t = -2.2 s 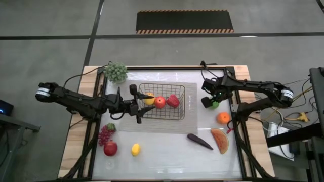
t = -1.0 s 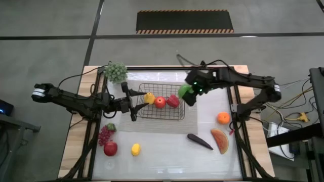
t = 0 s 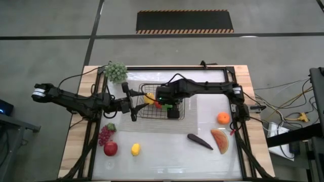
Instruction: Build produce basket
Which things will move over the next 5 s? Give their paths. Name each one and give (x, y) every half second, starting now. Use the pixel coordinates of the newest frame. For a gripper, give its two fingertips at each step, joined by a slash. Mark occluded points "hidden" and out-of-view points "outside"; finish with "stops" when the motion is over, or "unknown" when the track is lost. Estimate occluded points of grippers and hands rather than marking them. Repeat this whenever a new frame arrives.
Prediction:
green apple: (167, 104) (167, 106) (167, 109) (168, 111) stops
robot's right gripper: (170, 109)/(170, 99) (169, 111)/(169, 102) (169, 114)/(169, 105) (170, 116)/(170, 107) (170, 116)/(170, 105) (170, 114)/(170, 103) (171, 109)/(170, 105) (169, 115)/(169, 114) (176, 127)/(176, 125) (189, 137)/(191, 129) (196, 144)/(198, 136)

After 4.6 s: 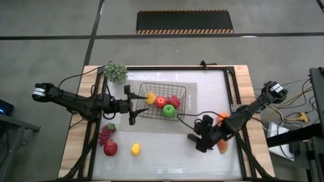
purple eggplant: (199, 141) (199, 141) (199, 142) (191, 139) (179, 132) (174, 129) (174, 128) (168, 122) (153, 102) stops
robot's left gripper: (148, 99)/(149, 108) (148, 99)/(149, 108) (148, 99)/(149, 108) (150, 103)/(150, 112) (160, 114)/(159, 123) (171, 120)/(169, 129) (170, 123)/(169, 128) (167, 109)/(167, 113) (153, 91)/(156, 95) (155, 96)/(156, 100) (155, 97)/(157, 101)
robot's right gripper: (193, 139)/(195, 131) (197, 144)/(199, 137) (198, 143)/(198, 141) (188, 140)/(188, 137) (173, 128)/(174, 125) (169, 127)/(170, 124) (169, 128)/(170, 123) (175, 126)/(177, 115) stops

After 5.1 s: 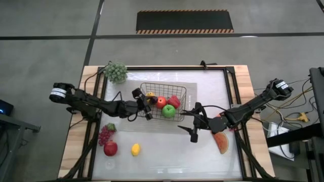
purple eggplant: (151, 104) (155, 105) (155, 110) stops
orange: (223, 118) (223, 118) (223, 118) (223, 118) (223, 118) (223, 118) (223, 118) (223, 119) (219, 120) (217, 120) (217, 120)
robot's left gripper: (155, 97)/(157, 101) (155, 96)/(158, 103) (156, 98)/(159, 105) (156, 104)/(158, 112) (152, 100)/(154, 108) (149, 98)/(151, 106) stops
robot's right gripper: (178, 126)/(179, 115) (178, 126)/(179, 115) (178, 126)/(179, 115) (178, 125)/(180, 116) (191, 110)/(196, 105) (209, 115)/(218, 111) (216, 118)/(227, 115) (216, 120)/(227, 116) (210, 122)/(221, 118) (211, 121)/(222, 117) (212, 121)/(219, 118)

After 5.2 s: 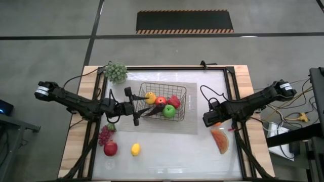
green apple: (169, 111) (169, 111) (169, 111) (169, 111) (169, 111) (169, 112) (165, 112) (164, 112) stops
purple eggplant: (155, 110) (155, 110) (155, 110) (155, 110) (155, 110) (155, 110) (153, 111) (152, 111) (150, 112) stops
orange: (217, 120) (204, 111) (194, 110) (184, 108) (174, 107) (176, 110) (176, 111) (175, 112) stops
robot's right gripper: (213, 121)/(219, 119) (203, 114)/(209, 111) (186, 109)/(191, 102) (174, 107)/(176, 99) (174, 110)/(176, 103) (176, 112)/(177, 105) (176, 113)/(177, 106) (175, 114)/(176, 104) (171, 106)/(172, 104) (170, 116)/(170, 116) (177, 120)/(177, 120)

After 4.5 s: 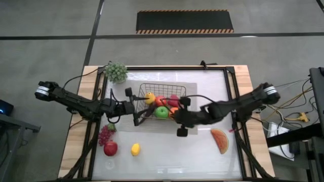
robot's left gripper: (149, 99)/(151, 108) (150, 99)/(152, 105) (151, 100)/(154, 105) (151, 101)/(154, 106) (151, 102)/(154, 108) (150, 103)/(154, 109) (150, 103)/(153, 108) (153, 102)/(154, 104) (159, 97)/(159, 97) (148, 92)/(148, 92) (145, 88)/(145, 89)
robot's right gripper: (170, 116)/(170, 116) (177, 120)/(177, 120) (180, 122)/(180, 122) (180, 122)/(180, 122) (179, 122)/(179, 122) (179, 122)/(179, 122) (179, 122)/(179, 122) (179, 122)/(179, 122) (173, 112)/(173, 112) (157, 102)/(157, 102) (152, 102)/(151, 97)

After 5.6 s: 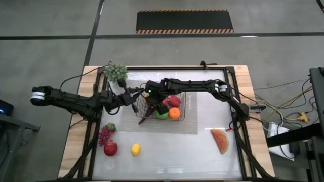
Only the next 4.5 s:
robot's left gripper: (144, 88)/(144, 89) (144, 88)/(144, 88) (144, 88)/(144, 88) (144, 88)/(144, 88) (145, 89)/(145, 89) (141, 113)/(141, 114) (134, 126)/(134, 127) (138, 121)/(140, 127) (141, 119)/(143, 123) (144, 120)/(146, 123)
robot's right gripper: (154, 108)/(150, 101) (151, 111)/(149, 105) (153, 111)/(150, 105) (154, 111)/(151, 104) (153, 105)/(151, 99) (171, 103)/(170, 100) (174, 106)/(173, 104) (172, 107)/(171, 106) (170, 107)/(170, 105) (169, 105)/(168, 104)

